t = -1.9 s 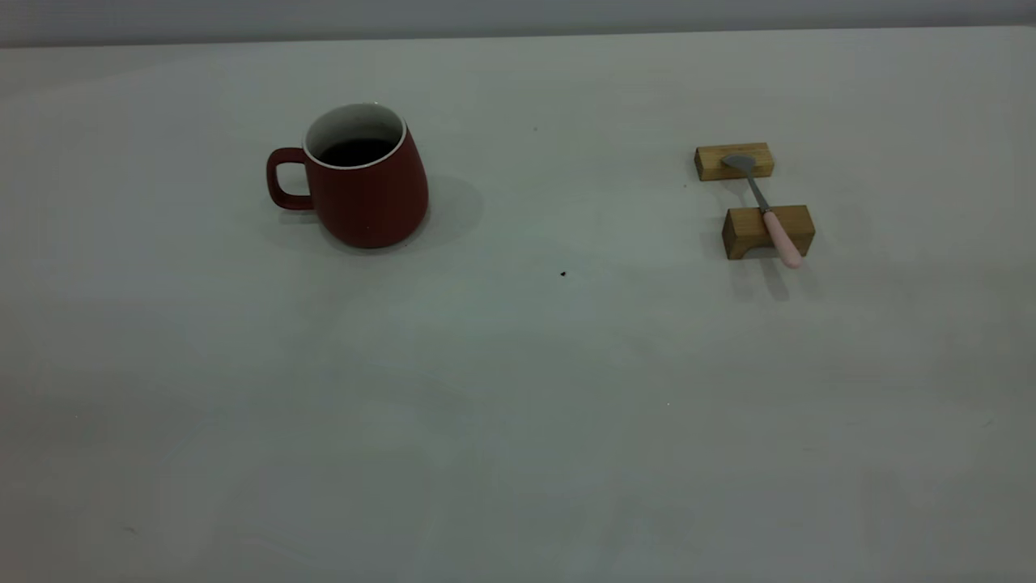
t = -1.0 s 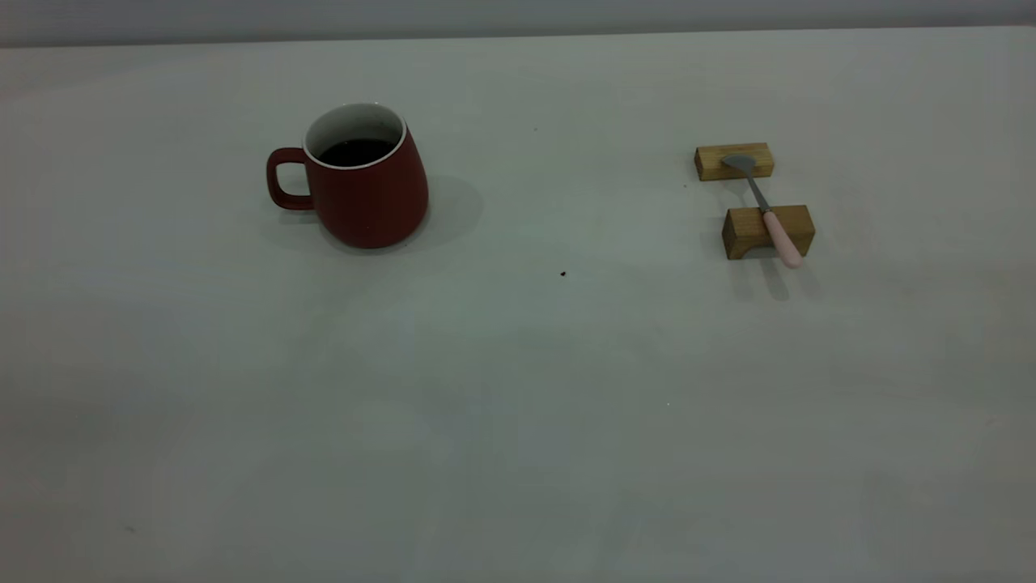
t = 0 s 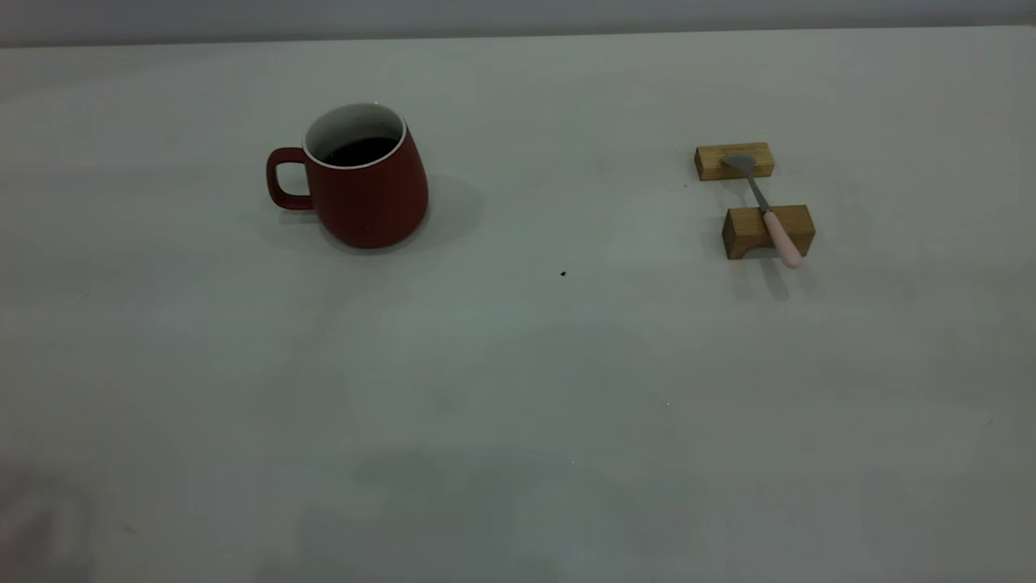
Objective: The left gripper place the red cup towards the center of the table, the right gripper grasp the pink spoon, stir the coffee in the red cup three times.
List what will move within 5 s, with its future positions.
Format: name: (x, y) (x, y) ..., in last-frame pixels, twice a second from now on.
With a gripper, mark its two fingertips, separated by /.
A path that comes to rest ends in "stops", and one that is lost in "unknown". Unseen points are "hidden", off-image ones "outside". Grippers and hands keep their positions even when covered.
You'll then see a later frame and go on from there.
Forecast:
red cup: (359, 177) (359, 177) (359, 177) (360, 176) (374, 175) (498, 186) (523, 189) (533, 189) stops
robot's left gripper: outside outside (203, 96)/(216, 122) (281, 136)/(280, 167) (320, 156)/(317, 190) (443, 178)/(443, 215) (432, 150)/(438, 182) outside outside outside outside

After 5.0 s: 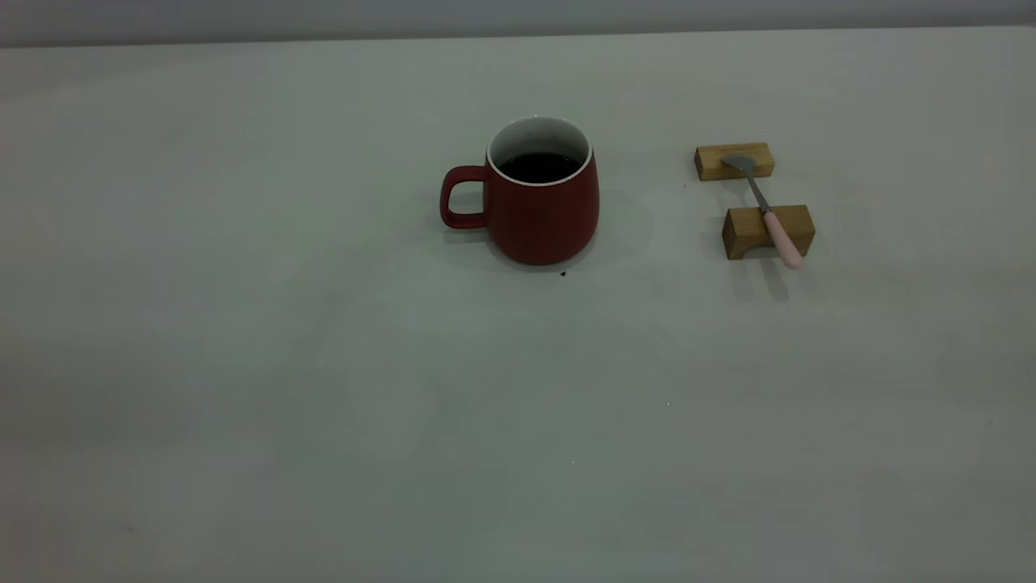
pink-handled spoon: (766, 209) (766, 209) (766, 209) (766, 209) (766, 209) (766, 209) (766, 209) (766, 209) (753, 153) hidden hidden
robot's right gripper: outside outside outside outside (880, 102)/(958, 119) (745, 196)/(810, 203) (753, 233)/(816, 231) (755, 277)/(813, 273) (780, 237)/(794, 236) (582, 47)/(595, 64) outside

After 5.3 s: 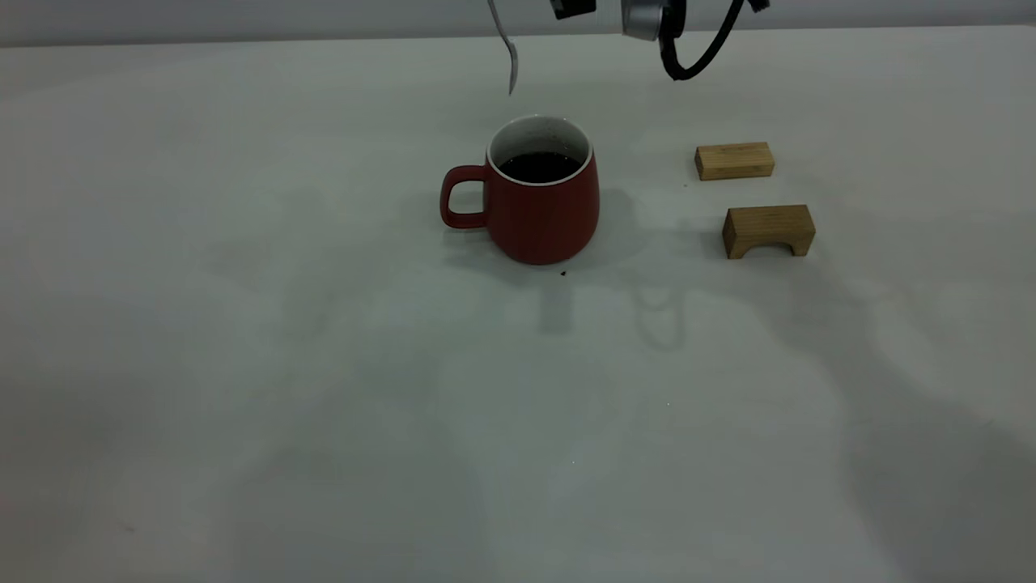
pink-handled spoon: (495, 16) (511, 103) (534, 135) (548, 122) (512, 138) (543, 150) (556, 138) (561, 140) (553, 171) (536, 190) (529, 188)
robot's right gripper: outside (453, 46)/(452, 59) (495, 81)/(494, 93) (495, 64)/(494, 76) (466, 81)/(465, 93) (523, 90)/(521, 101) (474, 84)/(473, 96) (523, 75)/(520, 91) (505, 85)/(513, 147) (522, 136)/(570, 198) outside/(762, 9)

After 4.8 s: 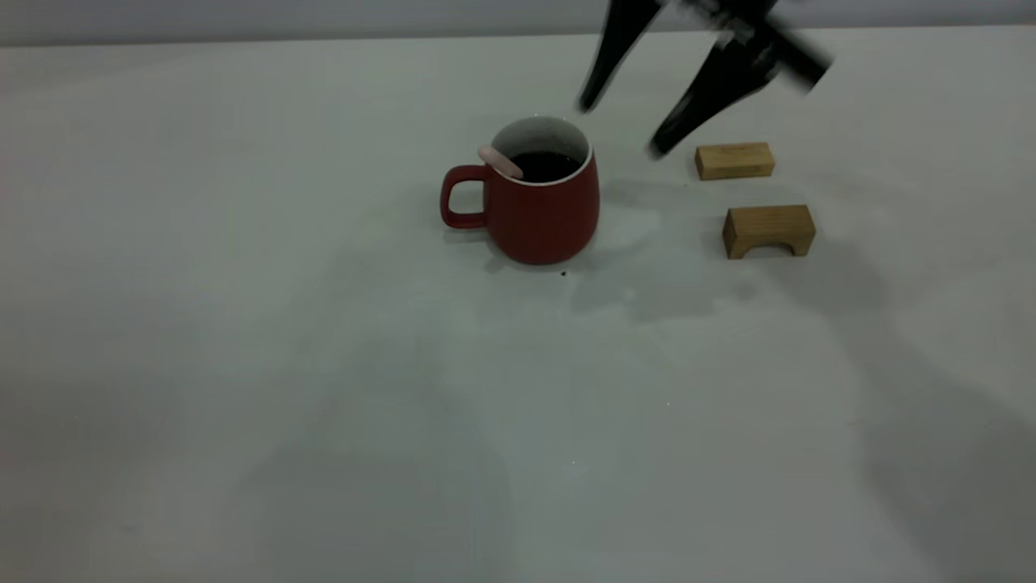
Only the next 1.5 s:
robot's right gripper: (582, 100)/(650, 146) outside outside outside

